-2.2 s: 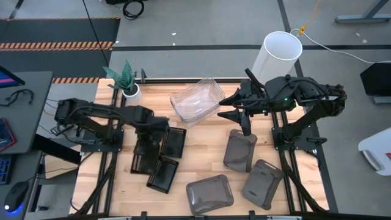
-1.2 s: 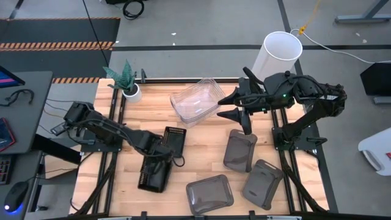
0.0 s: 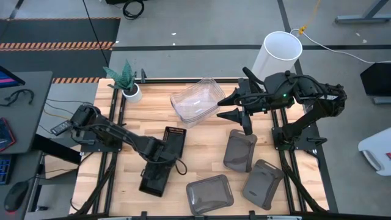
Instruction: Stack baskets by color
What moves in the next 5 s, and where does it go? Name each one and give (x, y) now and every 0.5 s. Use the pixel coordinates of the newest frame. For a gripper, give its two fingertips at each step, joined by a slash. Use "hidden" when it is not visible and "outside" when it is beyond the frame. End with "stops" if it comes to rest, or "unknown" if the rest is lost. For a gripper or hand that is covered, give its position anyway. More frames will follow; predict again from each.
black plastic basket: (173, 142) (173, 142) (173, 142) (173, 142) (173, 142) (173, 142) (173, 142) (174, 142) (169, 144) (162, 158) (159, 167)
robot's left gripper: (159, 161)/(156, 167) (163, 160)/(161, 166) (169, 152)/(166, 159) (174, 150)/(172, 156) (176, 148)/(175, 155) (177, 156)/(175, 162) (176, 153)/(174, 160) (171, 154)/(171, 157) (161, 153)/(161, 153) (156, 169)/(155, 169) (144, 187)/(144, 187)
robot's right gripper: (217, 115)/(217, 105) (217, 116)/(217, 106) (216, 112)/(217, 102) (206, 106)/(209, 98) (202, 95)/(206, 87) (208, 95)/(210, 86) (215, 106)/(215, 96) (216, 111)/(216, 100) stops

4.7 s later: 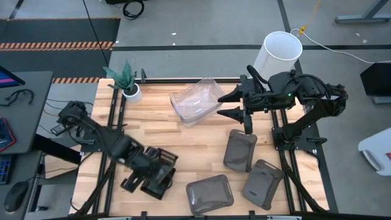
black plastic basket: (158, 182) (157, 179) (156, 176) stops
black plastic basket: (158, 182) (157, 179) (156, 176) stops
robot's left gripper: (149, 177)/(149, 178) (144, 188)/(144, 189) (149, 184)/(148, 187) (149, 180)/(146, 190) (150, 172)/(149, 178) (151, 164)/(151, 169) (159, 168)/(159, 172) (163, 168)/(163, 171) (163, 161)/(163, 162) (154, 169)/(154, 170) (161, 158)/(161, 159)
robot's right gripper: (217, 112)/(217, 101) (217, 112)/(217, 101) (217, 112)/(217, 101) (216, 115)/(216, 104) (216, 111)/(216, 101) (216, 106)/(217, 96) (212, 121)/(212, 111) (209, 143)/(211, 134) (201, 161)/(204, 153) (205, 178)/(206, 168) (208, 184)/(205, 173)

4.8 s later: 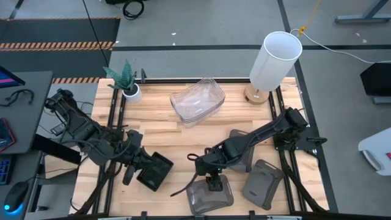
gray translucent basket: (210, 194) (208, 193) (207, 192) (212, 186) (226, 172) (240, 157) (247, 151) (244, 157) (240, 157) stops
robot's left gripper: (158, 164)/(158, 165) (162, 156)/(162, 158) (159, 159)/(159, 160) (159, 156)/(159, 157) (160, 153)/(160, 153) (161, 152)/(160, 152) (163, 144)/(163, 144) (165, 138)/(165, 139) stops
robot's right gripper: (207, 183)/(206, 172) (206, 181)/(203, 172) (203, 179)/(202, 177) (198, 177)/(198, 177) (215, 159)/(215, 159) (231, 146)/(231, 146) (232, 147)/(232, 147) (233, 154)/(231, 153) (228, 154)/(222, 149) (244, 177)/(237, 171) (263, 181)/(257, 174)

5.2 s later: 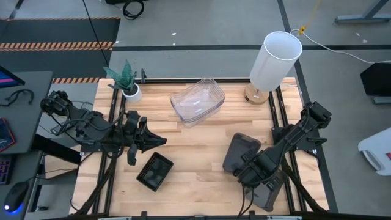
gray translucent basket: (266, 186) (266, 186) (265, 189) (262, 185) (256, 170) (250, 155) (247, 153) (245, 152) (243, 153) (242, 156) (242, 156)
robot's right gripper: (263, 178)/(257, 171) (261, 176)/(255, 170) (258, 173)/(258, 172) (260, 174)/(260, 174) (259, 157)/(259, 157) (242, 139)/(242, 139) (235, 136)/(235, 136) (232, 137)/(232, 137) (232, 142)/(231, 141) (234, 150)/(229, 145) (228, 146)/(224, 139)

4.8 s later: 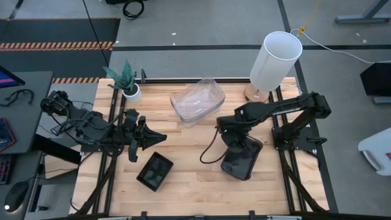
robot's left gripper: (166, 137)/(166, 137) (166, 125)/(166, 126) (173, 113)/(173, 113) (159, 105)/(159, 105) (149, 104)/(149, 104) (151, 110)/(151, 110) (151, 113)/(151, 113) stops
robot's right gripper: (236, 147)/(232, 142) (221, 137)/(219, 130) (233, 128)/(231, 121) (246, 125)/(245, 122) (248, 131)/(248, 131) (251, 131)/(251, 131) (250, 123)/(250, 123) stops

